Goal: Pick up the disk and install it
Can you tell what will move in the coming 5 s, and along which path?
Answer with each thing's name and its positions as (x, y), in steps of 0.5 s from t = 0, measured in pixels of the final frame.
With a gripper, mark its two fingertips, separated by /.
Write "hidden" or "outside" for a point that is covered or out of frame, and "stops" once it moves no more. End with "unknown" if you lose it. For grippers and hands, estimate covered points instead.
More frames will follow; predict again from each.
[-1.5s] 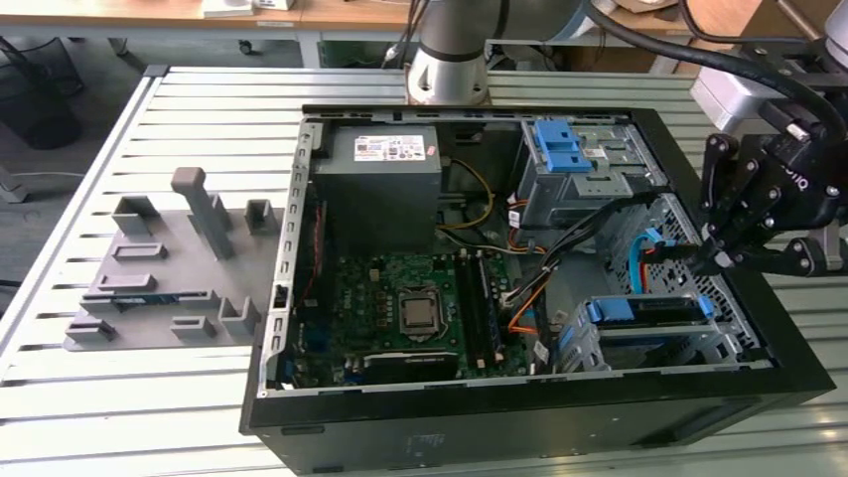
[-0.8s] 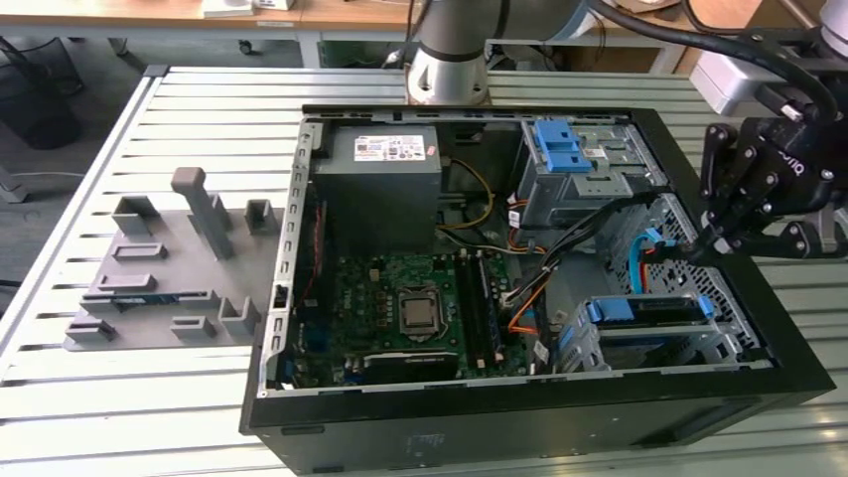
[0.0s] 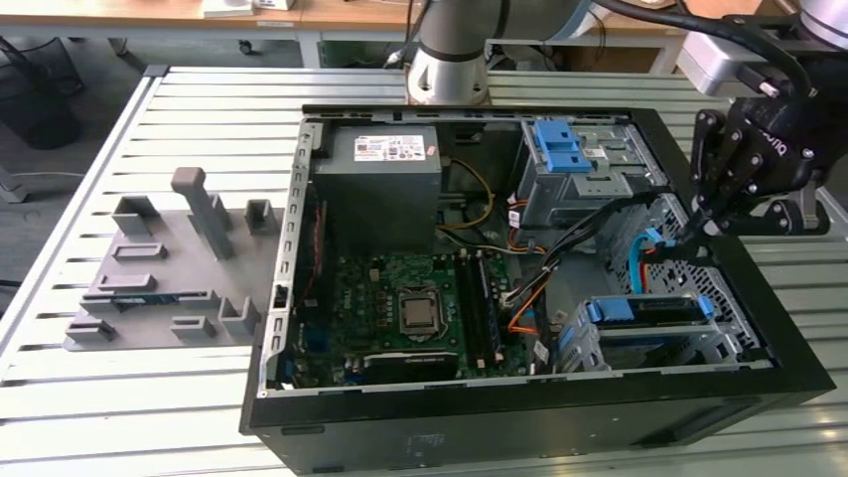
gripper: (693, 240)/(693, 240) (692, 240)/(693, 240) (690, 236)/(693, 243) (684, 234)/(691, 247) (683, 236)/(690, 248) (680, 235)/(690, 253) (677, 238)/(688, 257) (676, 242)/(685, 259) (676, 246)/(679, 252) (672, 241)/(675, 248) (673, 248)/(676, 254)

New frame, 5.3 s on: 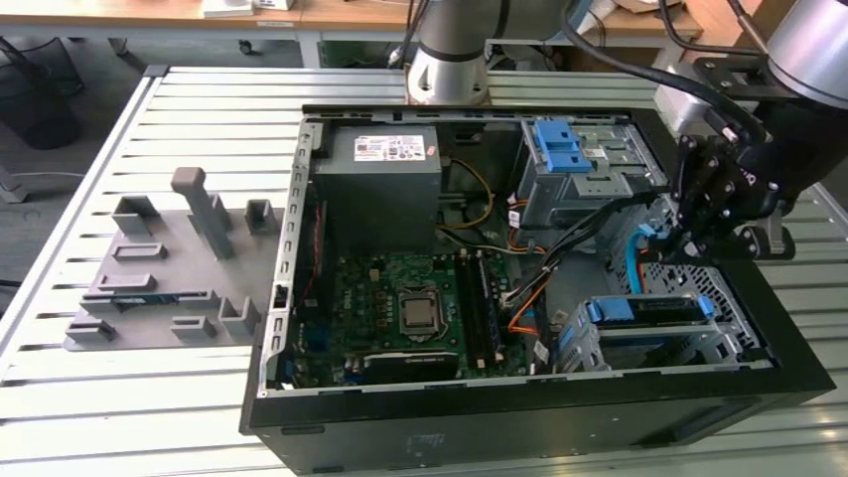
gripper: (674, 254)/(677, 260) (676, 260)/(679, 267) (679, 271)/(682, 278) (678, 276)/(681, 283) (677, 282)/(681, 289) (675, 285)/(678, 292) (674, 288)/(678, 294) stops

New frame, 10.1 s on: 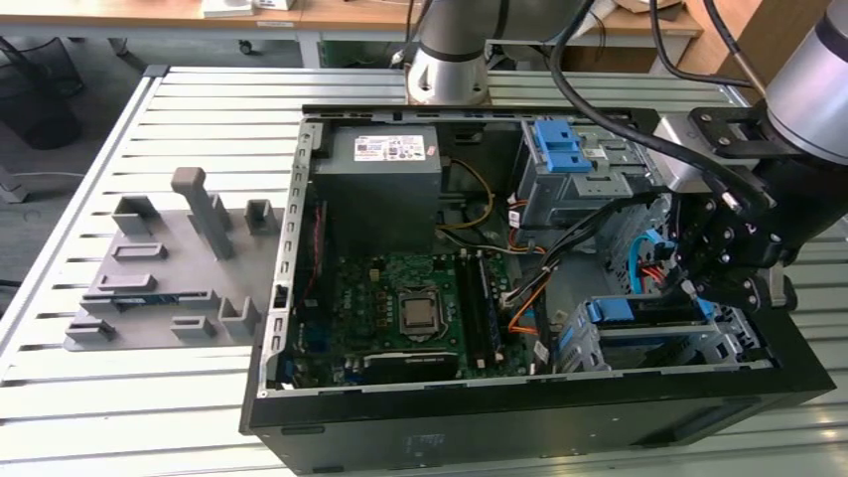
gripper: (674, 293)/(674, 293) (674, 291)/(675, 292) (678, 288)/(678, 288) (672, 288)/(672, 288) (672, 286)/(672, 286) (678, 278)/(679, 279) (676, 276)/(676, 277) (661, 276)/(662, 277) (665, 270)/(665, 271) (664, 265)/(665, 265) (662, 256)/(662, 257)

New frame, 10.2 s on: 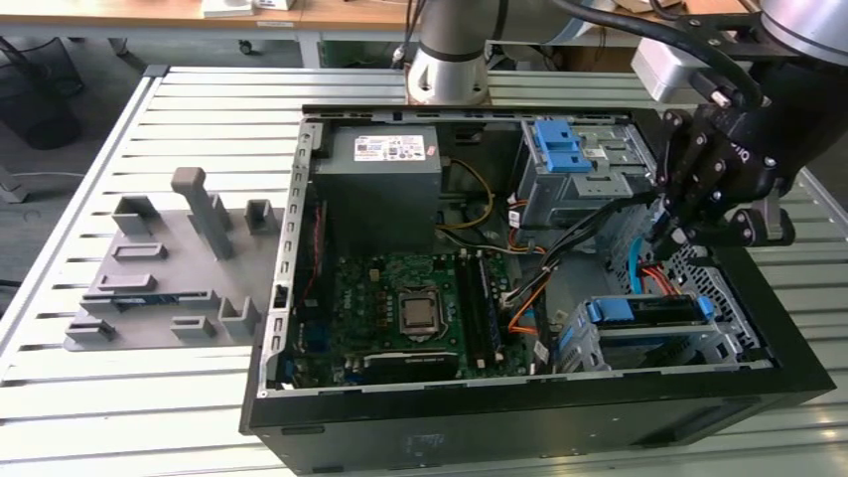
gripper: (660, 242)/(663, 249) (658, 239)/(665, 253) (657, 241)/(664, 255) (655, 243)/(663, 257) (654, 245)/(661, 259) (653, 247)/(659, 262) (651, 250)/(658, 263) (649, 247)/(652, 253) (645, 243)/(647, 248) (644, 247)/(646, 253) (646, 260)/(648, 265)

